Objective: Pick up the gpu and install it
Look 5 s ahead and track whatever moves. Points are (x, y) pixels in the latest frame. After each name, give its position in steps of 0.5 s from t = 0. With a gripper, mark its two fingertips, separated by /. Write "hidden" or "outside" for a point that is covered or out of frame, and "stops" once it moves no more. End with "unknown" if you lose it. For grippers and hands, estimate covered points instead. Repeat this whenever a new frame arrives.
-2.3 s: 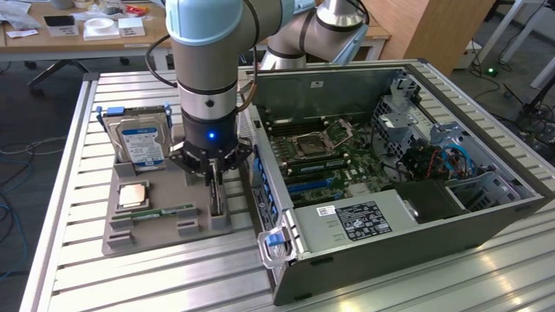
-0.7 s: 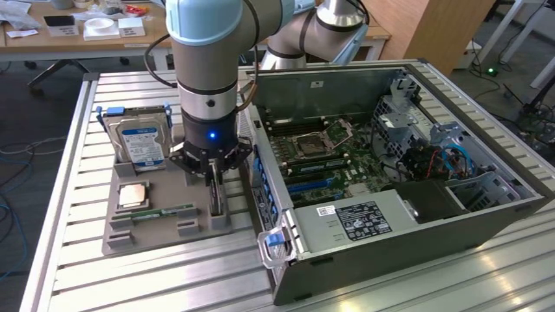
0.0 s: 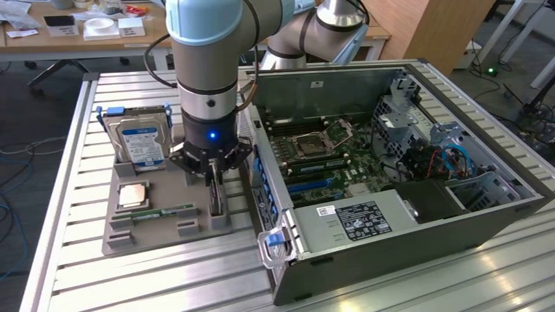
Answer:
graphics card: (214, 179) (214, 179) (214, 178) (214, 174) (213, 170) (213, 165) (212, 159) (212, 150) (211, 141) (211, 132) (210, 120)
black two-finger gripper: (209, 185)/(219, 184) (209, 185)/(219, 184) (209, 184)/(219, 182) (208, 179)/(219, 178) (207, 175)/(219, 173) (207, 171)/(219, 169) (206, 164)/(218, 162) (205, 154)/(217, 153) (204, 145)/(217, 143) (203, 134)/(216, 133) (202, 122)/(215, 121)

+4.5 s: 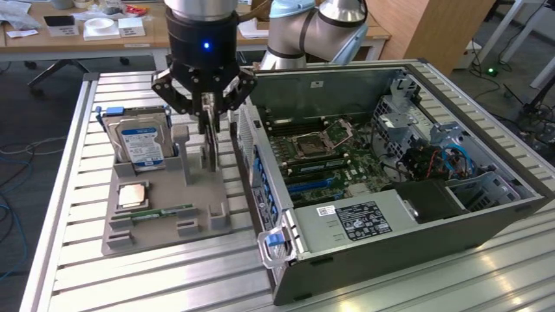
graphics card: (211, 132) (210, 120) (209, 108) (207, 95) (207, 93) (209, 93) (215, 92) (225, 92) (239, 91) (254, 91) (270, 89)
black two-finger gripper: (203, 134)/(216, 133) (202, 122)/(215, 121) (201, 110)/(215, 109) (199, 98)/(213, 96) (199, 96)/(213, 95) (201, 95)/(215, 94) (206, 95)/(220, 94) (217, 94)/(230, 93) (232, 93)/(245, 92) (247, 92)/(260, 91) (263, 91)/(275, 90)

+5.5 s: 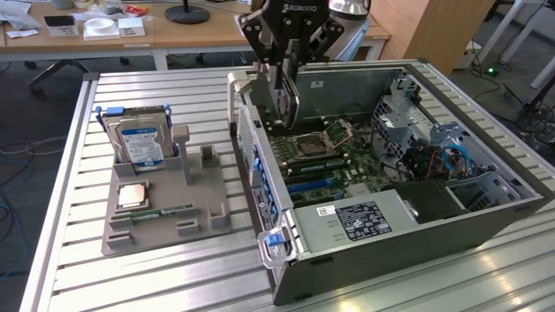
graphics card: (285, 88) (299, 87) (313, 86) (322, 85) (331, 84) (340, 83) (349, 83) (354, 82) (360, 82) (364, 81) (367, 81)
black two-finger gripper: (278, 90)/(290, 89) (293, 89)/(305, 88) (308, 88)/(319, 87) (317, 87)/(328, 86) (327, 86)/(338, 85) (336, 85)/(347, 84) (346, 84)/(356, 83) (352, 84)/(362, 83) (357, 83)/(367, 82) (361, 83)/(371, 81) (365, 83)/(374, 81)

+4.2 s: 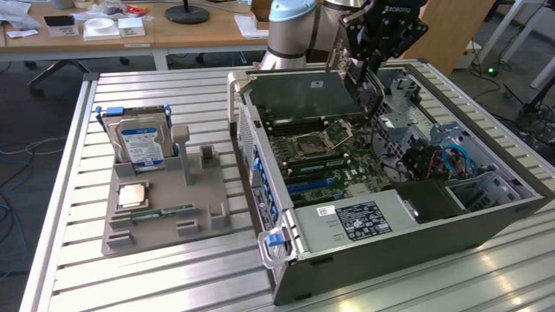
graphics card: (362, 81) (365, 81) (368, 81) (371, 81) (374, 81) (375, 81) (376, 81) (381, 80) (386, 80) stops
black two-finger gripper: (359, 83)/(369, 81) (363, 83)/(372, 81) (367, 83)/(375, 81) (370, 82)/(379, 81) (373, 82)/(381, 81) (374, 82)/(383, 81) (375, 82)/(383, 81) (380, 82)/(388, 80) (385, 82)/(393, 80) stops

